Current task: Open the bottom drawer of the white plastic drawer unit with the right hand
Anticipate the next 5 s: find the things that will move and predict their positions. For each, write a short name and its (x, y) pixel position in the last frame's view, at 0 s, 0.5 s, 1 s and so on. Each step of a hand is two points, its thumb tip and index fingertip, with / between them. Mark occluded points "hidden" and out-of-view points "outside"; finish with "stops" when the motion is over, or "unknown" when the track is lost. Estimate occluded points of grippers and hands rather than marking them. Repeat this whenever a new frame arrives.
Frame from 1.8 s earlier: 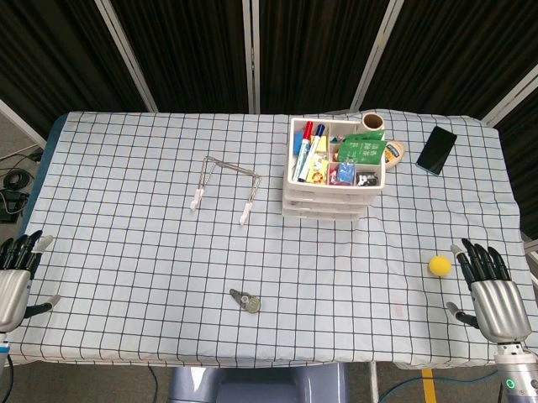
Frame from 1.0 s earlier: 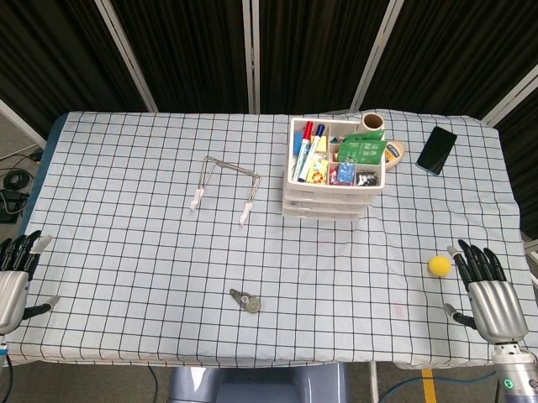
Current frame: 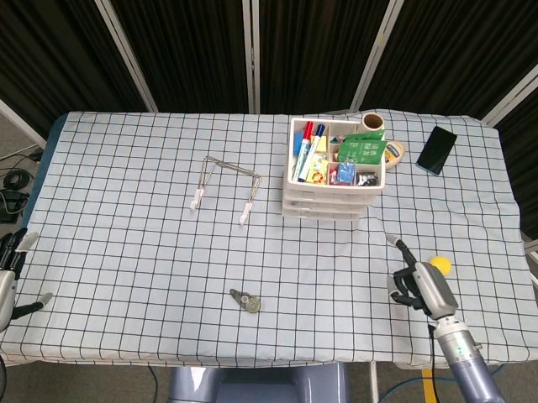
right hand: (389, 277)/(388, 236) (340, 264)/(337, 233) (325, 253)/(324, 224) (314, 244)/(318, 217) (310, 239)/(315, 213) (308, 235)/(313, 211) (308, 232)/(312, 209) (310, 230)/(313, 208) (311, 229)/(315, 208) (309, 230)/(312, 209) (305, 233)/(308, 210)

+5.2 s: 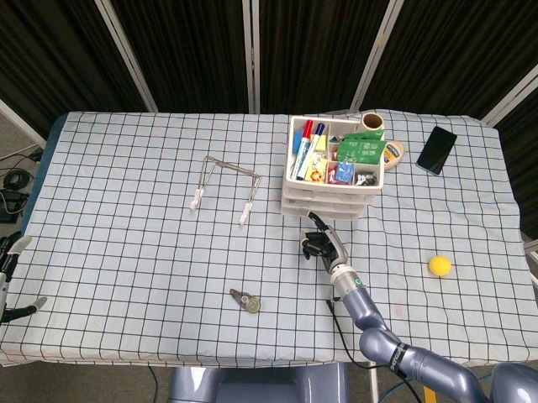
clear plastic drawer: (322, 191) (322, 191) (322, 191) (322, 191) (319, 191) (315, 196) (313, 207) (311, 213) stops
small white cylinder: hidden hidden hidden hidden hidden hidden (314, 216) (311, 222) stops
right hand: (303, 234)/(306, 211) (306, 236)/(314, 214) (308, 234)/(320, 211) (309, 229)/(313, 207) (303, 228)/(309, 207) (298, 234)/(306, 212) (297, 249)/(300, 227) (294, 265)/(291, 240) (295, 274)/(290, 243) (308, 266)/(305, 229) (324, 260)/(320, 227)

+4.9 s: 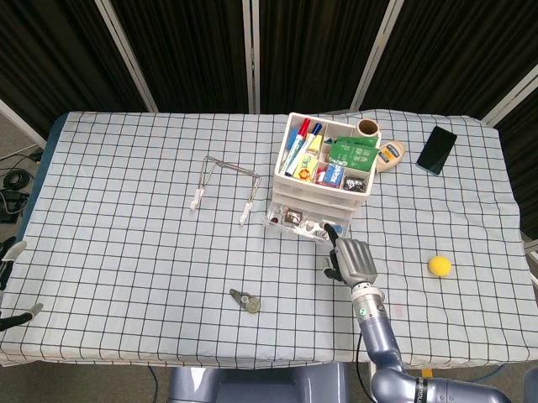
clear plastic drawer: (310, 216) (308, 222) (307, 227) (306, 232) stops
small white cylinder: (310, 225) (309, 231) (308, 236) (307, 242) (304, 243) stops
right hand: (324, 259)/(320, 224) (321, 262)/(317, 237) (321, 266)/(317, 244) (320, 272)/(316, 250) (317, 278)/(313, 252) (311, 279)/(302, 241) (307, 277)/(303, 232) (305, 264)/(298, 226) (306, 252)/(296, 221) (307, 249)/(293, 222) (305, 249)/(291, 225)

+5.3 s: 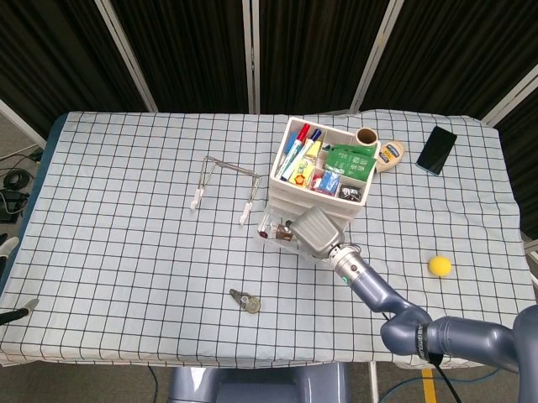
small white cylinder: (301, 241) hidden hidden hidden hidden hidden hidden (347, 227) (378, 230) (430, 234) (428, 245)
right hand: (303, 248)/(290, 227) (302, 246)/(289, 228) (301, 245)/(290, 230) (301, 245)/(292, 232) (301, 245)/(293, 234) (301, 242)/(295, 233) (305, 238)/(298, 228) (334, 234)/(327, 223) (381, 235)/(376, 224) (430, 239)/(430, 229) (429, 250)/(428, 240)

